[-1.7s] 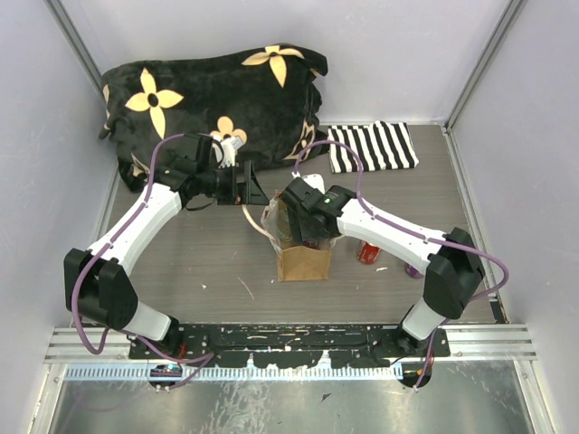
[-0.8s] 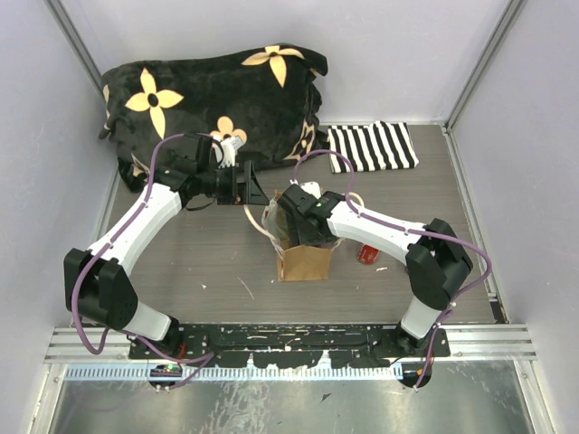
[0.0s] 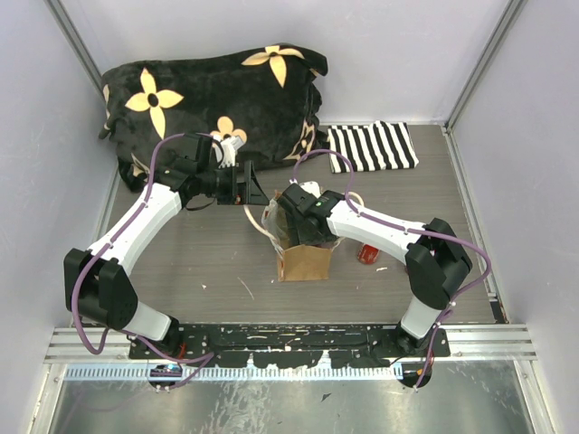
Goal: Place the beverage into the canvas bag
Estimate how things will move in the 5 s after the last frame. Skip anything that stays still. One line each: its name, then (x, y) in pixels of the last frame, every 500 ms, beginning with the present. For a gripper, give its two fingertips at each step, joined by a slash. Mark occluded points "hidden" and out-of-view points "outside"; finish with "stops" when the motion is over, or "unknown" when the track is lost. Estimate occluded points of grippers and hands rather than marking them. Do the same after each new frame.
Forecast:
red cola can: (370, 246) (370, 246) (370, 246) (370, 246) (370, 246) (370, 246) (370, 246) (370, 246) (375, 213) (358, 140) (294, 197)
robot's left gripper: (248, 203)/(268, 201) (248, 203)/(268, 201) (248, 203)/(268, 201) (247, 199)/(268, 201) (248, 204)/(266, 214) (242, 216)/(260, 228) stops
robot's right gripper: (301, 244)/(324, 239) (296, 240)/(325, 234) (291, 230)/(323, 225) (291, 169)/(327, 168) (369, 166)/(403, 173) (365, 226)/(396, 231) (360, 238)/(390, 244) (361, 240)/(385, 244) (366, 202)/(391, 207) (345, 132)/(371, 136) (282, 192)/(308, 188)

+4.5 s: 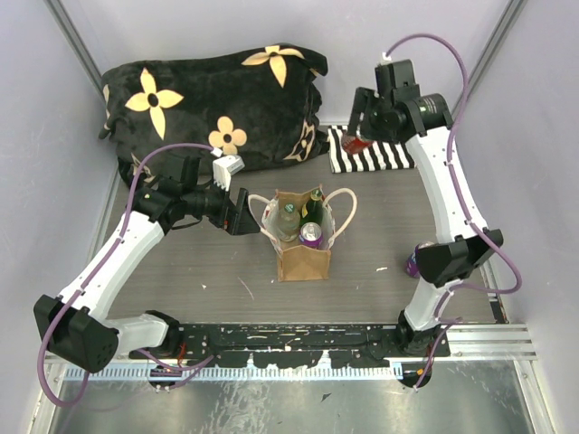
red cola can: (358, 139) (293, 198) (296, 220) (290, 227) (290, 238) (290, 244) stops
robot's right gripper: (347, 133)/(373, 137) (282, 190)/(309, 187) (286, 215)/(313, 210) (277, 220)/(302, 214) (278, 234)/(302, 228) (277, 243)/(301, 236) (278, 248)/(300, 241) (277, 248)/(299, 239) stops

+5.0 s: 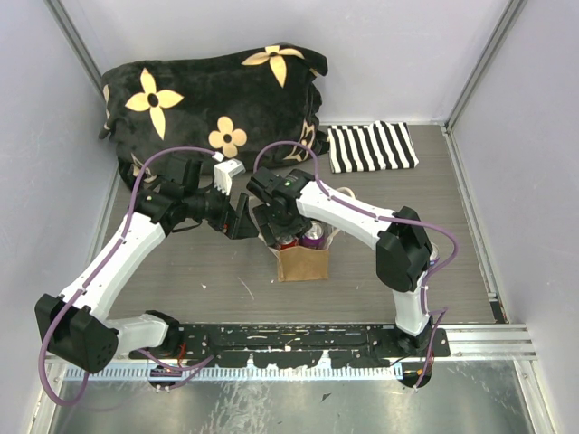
purple soda can: (422, 259) (422, 259) hidden (422, 259) (422, 259) (422, 259) (422, 259) (422, 259) (421, 259) (422, 252) (431, 193)
robot's left gripper: (240, 220)/(258, 232) (240, 220)/(258, 232) (240, 220)/(258, 232) (231, 197)/(250, 219) (251, 204)/(264, 233) (252, 205)/(265, 234) (252, 204)/(265, 234) (252, 204)/(265, 234) (252, 207)/(264, 237) (251, 207)/(263, 237) (259, 214)/(268, 246)
robot's right gripper: (274, 246)/(298, 236) (272, 240)/(296, 230) (271, 215)/(296, 207) (365, 163)/(396, 169) (414, 218)/(446, 233) (417, 236)/(447, 255) (412, 245)/(441, 264) (414, 248)/(437, 263) (409, 249)/(436, 267) (412, 251)/(433, 265) (425, 186)/(447, 201)

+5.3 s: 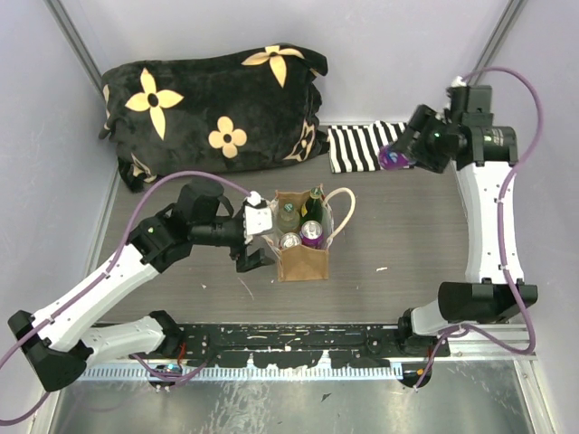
purple soda can: (396, 156) (336, 158) (316, 186) (309, 210) (312, 231) (316, 238) (317, 240) (318, 242) (317, 244) (317, 245) hidden
robot's left gripper: (272, 226)/(275, 261) (280, 239)/(283, 271) (287, 248)/(289, 278) (291, 259)/(292, 290) stops
robot's right gripper: (391, 149)/(413, 161) (331, 154)/(355, 161) (302, 187)/(327, 189) (295, 203)/(320, 203) (295, 232)/(320, 230) (303, 234)/(328, 233) (308, 240)/(334, 239) (308, 243)/(334, 242) (307, 246)/(333, 244) (305, 248)/(330, 245) (305, 253)/(330, 250)

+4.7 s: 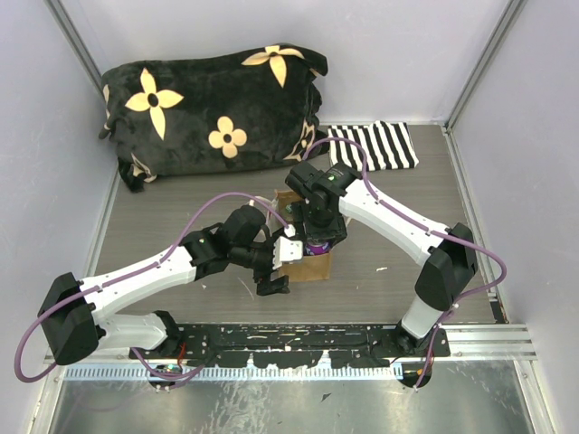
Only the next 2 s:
robot's left gripper: (290, 260)/(290, 291) (291, 259)/(291, 291) (292, 259)/(291, 291) (290, 258)/(291, 290) (286, 224)/(299, 254)
robot's right gripper: (305, 248)/(330, 244) (304, 256)/(328, 252) (304, 258)/(328, 254) (293, 232)/(327, 229) (296, 200)/(331, 200)

